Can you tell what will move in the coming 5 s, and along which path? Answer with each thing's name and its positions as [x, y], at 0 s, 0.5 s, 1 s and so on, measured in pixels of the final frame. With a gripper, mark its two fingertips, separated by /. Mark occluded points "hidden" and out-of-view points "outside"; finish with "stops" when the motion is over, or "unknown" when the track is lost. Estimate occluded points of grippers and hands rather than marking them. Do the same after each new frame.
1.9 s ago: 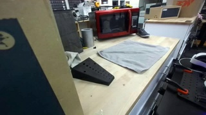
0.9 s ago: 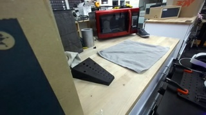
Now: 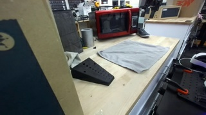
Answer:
gripper: [150, 18]/[143, 17] [153, 34]/[146, 33] [155, 37]/[148, 36] [154, 36]/[147, 36] [153, 35]/[145, 35] [152, 37]/[144, 36] [151, 40]/[143, 40] [158, 41]/[151, 41] [164, 43]/[157, 42] [167, 44]/[160, 44] [168, 45]/[161, 45]

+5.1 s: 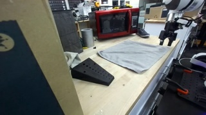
grey towel: [134, 55] [134, 55] [134, 55] [133, 55] [133, 55] [132, 55] [131, 56] [129, 56] [129, 57] stops
gripper: [169, 46]/[162, 45] [168, 47]/[163, 46] [165, 47]/[164, 47] [158, 43]/[158, 43] [150, 40]/[150, 40] [142, 42]/[142, 42] [136, 45]/[136, 45] [133, 50]/[133, 50] [133, 56]/[133, 57] [136, 62]/[136, 63] [137, 62]/[137, 67]

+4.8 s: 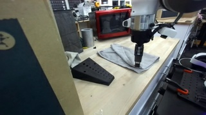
gripper: [137, 64]/[137, 66] [135, 52]/[132, 57] [135, 38]/[128, 37] [134, 39]/[128, 39] [131, 36]/[123, 34] [125, 37]/[117, 34] [124, 40]/[116, 37] [124, 44]/[116, 41] [123, 46]/[115, 43] [122, 46]/[114, 43] [119, 47]/[114, 45]

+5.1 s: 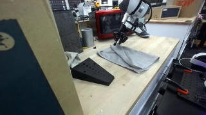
gripper: [118, 47]/[115, 46] [115, 45]/[114, 45] [108, 44]/[107, 44] [102, 45]/[101, 45] [99, 44]/[99, 44] [100, 43]/[94, 40] [107, 39]/[97, 34] [128, 49]/[119, 48] [140, 49]/[132, 48] [146, 48]/[139, 45] [153, 50]/[144, 46]

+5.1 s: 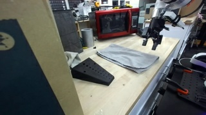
grey towel: [128, 58] [128, 58] [128, 58] [128, 58] [128, 58] [128, 58] [126, 57] [123, 56] [121, 55] [118, 52] [116, 49]
gripper: [153, 50]/[145, 46] [155, 52]/[147, 48] [159, 56]/[151, 54] [158, 57]/[151, 55] [156, 58]/[150, 55] [154, 59]/[149, 57] [151, 61]/[150, 60] [148, 59]/[147, 58] [135, 48]/[134, 47] [123, 39]/[122, 38] [118, 34]/[117, 33]

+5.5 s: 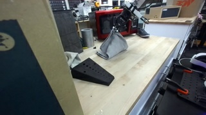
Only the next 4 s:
grey towel: [113, 46] [113, 48] [114, 51] stops
gripper: [113, 33]/[112, 33] [113, 36]/[110, 34] [112, 34]/[104, 28] [110, 35]/[102, 27] [114, 45]/[105, 39] [113, 50]/[105, 47] [109, 51]/[105, 51] [107, 51]/[106, 51] [106, 44]/[100, 43]

